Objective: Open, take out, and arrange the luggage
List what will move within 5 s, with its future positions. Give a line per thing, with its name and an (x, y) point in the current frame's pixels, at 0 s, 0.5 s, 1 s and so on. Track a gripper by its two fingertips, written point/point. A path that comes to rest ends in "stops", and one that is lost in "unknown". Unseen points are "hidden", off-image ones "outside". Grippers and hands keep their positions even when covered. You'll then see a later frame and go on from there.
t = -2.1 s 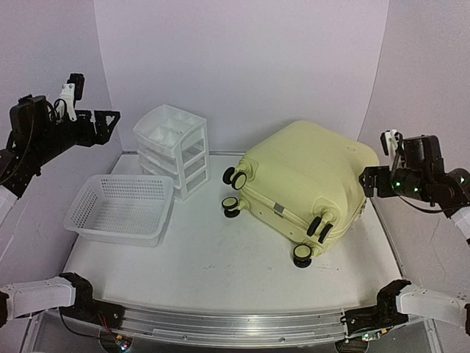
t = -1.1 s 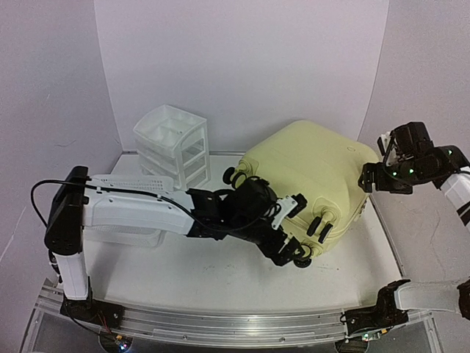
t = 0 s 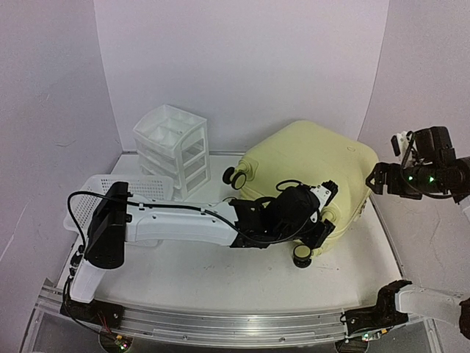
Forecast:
pale yellow wheeled suitcase: (305, 186) (297, 185) (285, 190) (282, 193) (284, 194) (289, 197) (292, 199) (295, 196) (299, 193) stops
robot's left gripper: (316, 218)/(331, 229) (275, 213)/(286, 222) (215, 198)/(243, 214) (203, 184)/(229, 177) (226, 167)/(248, 160) (249, 153)/(269, 148) (216, 156)/(236, 161) (221, 201)/(235, 203) (238, 201)/(260, 206) (265, 230)/(280, 240) (268, 232)/(284, 243)
robot's right gripper: (368, 181)/(395, 186) (360, 185)/(388, 189) (340, 138)/(364, 149) (318, 144)/(334, 160) (334, 162)/(349, 178) (344, 179)/(364, 195) (343, 190)/(370, 191) (319, 200)/(345, 189) (320, 202)/(348, 192) (320, 199)/(348, 190) (321, 202)/(349, 193)

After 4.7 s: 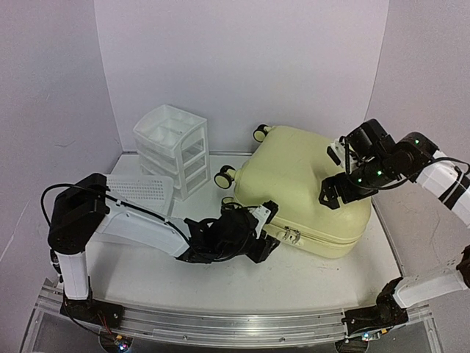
robot's left gripper: (266, 235)/(278, 243) (270, 229)/(289, 241) (275, 227)/(291, 235) (276, 227)/(284, 231) (283, 229)/(290, 234) (288, 230)/(288, 230) (281, 241)/(288, 248) (279, 234)/(289, 242) (289, 226)/(297, 232) (289, 226)/(299, 232) (290, 225)/(295, 228)
robot's right gripper: (320, 200)/(348, 191) (320, 201)/(348, 193) (317, 200)/(345, 193) (315, 198)/(343, 192) stops

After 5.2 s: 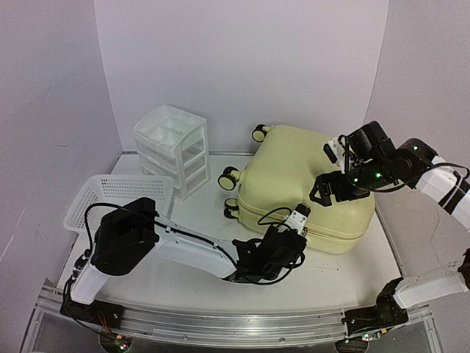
robot's left gripper: (292, 226)/(292, 226) (282, 226)/(282, 226) (266, 224)/(270, 227) (275, 229)/(287, 240) (280, 224)/(291, 233) (284, 225)/(289, 229) (285, 227)/(285, 227) (247, 211)/(247, 211) (235, 200)/(235, 200) (222, 187)/(235, 199) (221, 138)/(239, 148)
robot's right gripper: (311, 196)/(339, 192) (311, 197)/(339, 192) (311, 197)/(338, 192) (311, 197)/(338, 192) (311, 197)/(339, 192) (311, 197)/(338, 192) (311, 197)/(338, 192) (310, 196)/(338, 192) (310, 198)/(337, 192) (301, 214)/(326, 206) (279, 234)/(304, 221)

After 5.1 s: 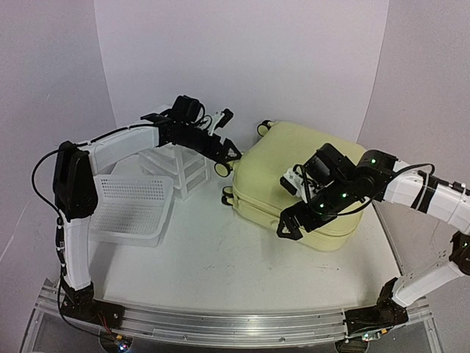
pale yellow wheeled suitcase: (300, 185) (301, 184) (303, 182) (307, 185) (308, 186) (311, 188) (316, 191) (321, 195) stops
robot's left gripper: (224, 150)/(241, 157) (234, 161)/(248, 168) (243, 187)/(255, 194) (251, 201)/(260, 204) (253, 205)/(261, 205) (245, 206)/(253, 207) (222, 226)/(236, 250) (260, 230)/(277, 245) (262, 229)/(272, 236) (265, 231)/(269, 233) (268, 232)/(270, 234)
robot's right gripper: (279, 233)/(305, 221) (302, 228)/(332, 217) (325, 216)/(353, 202) (301, 219)/(319, 193) (260, 225)/(259, 189) (247, 210)/(247, 190) (245, 205)/(247, 187) (239, 193)/(246, 179) stops

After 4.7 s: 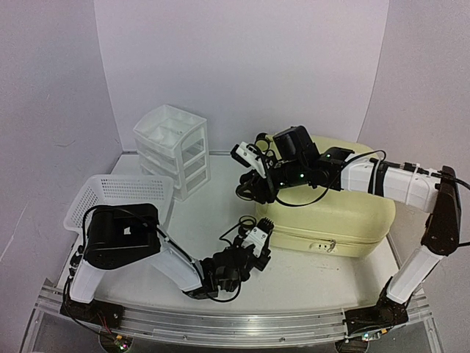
pale yellow wheeled suitcase: (323, 196) (323, 196) (324, 197) (327, 198) (331, 198) (335, 201) (338, 205) (341, 209) (344, 211) (346, 213) (348, 218)
robot's left gripper: (265, 231)/(268, 233) (268, 233)/(272, 235) (269, 233)/(269, 233) (259, 228)/(259, 229) (263, 230)/(263, 230) (263, 228)/(263, 228) (264, 225)/(264, 225) (269, 204)/(269, 204) (268, 189)/(268, 189) (271, 184)/(271, 184) (245, 171)/(245, 171)
robot's right gripper: (240, 191)/(248, 178) (240, 191)/(248, 178) (240, 191)/(248, 178) (246, 191)/(250, 180) (258, 201)/(259, 189) (261, 199)/(264, 189) (266, 212)/(265, 201) (274, 221)/(272, 210) (280, 227)/(277, 216) (284, 230)/(280, 218) (292, 243)/(287, 231)

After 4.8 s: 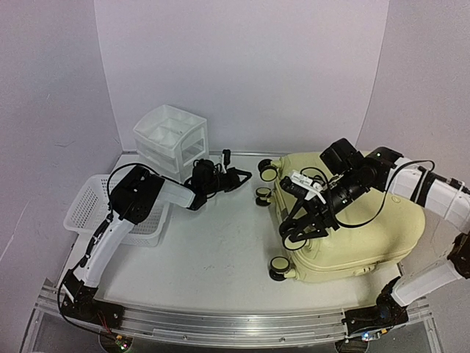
pale yellow wheeled suitcase: (347, 217) (351, 221) (354, 224) (354, 224) (354, 224) (354, 224) (354, 224) (354, 224) (354, 224) (355, 221) (342, 217)
robot's left gripper: (251, 175)/(251, 175) (244, 196)/(249, 195) (249, 196)/(254, 203) (268, 188)/(269, 195) (281, 201)/(281, 206) (281, 203)/(281, 204) (279, 201)/(279, 201) (278, 194)/(278, 194) (280, 188)/(280, 188) (274, 183)/(277, 182) (239, 162)/(246, 161)
robot's right gripper: (290, 239)/(286, 228) (297, 247)/(292, 233) (307, 250)/(306, 234) (307, 250)/(306, 235) (307, 250)/(306, 235) (307, 250)/(306, 235) (307, 250)/(306, 235) (307, 250)/(306, 235) (305, 250)/(303, 236) (303, 243)/(302, 230) (273, 216)/(278, 206)

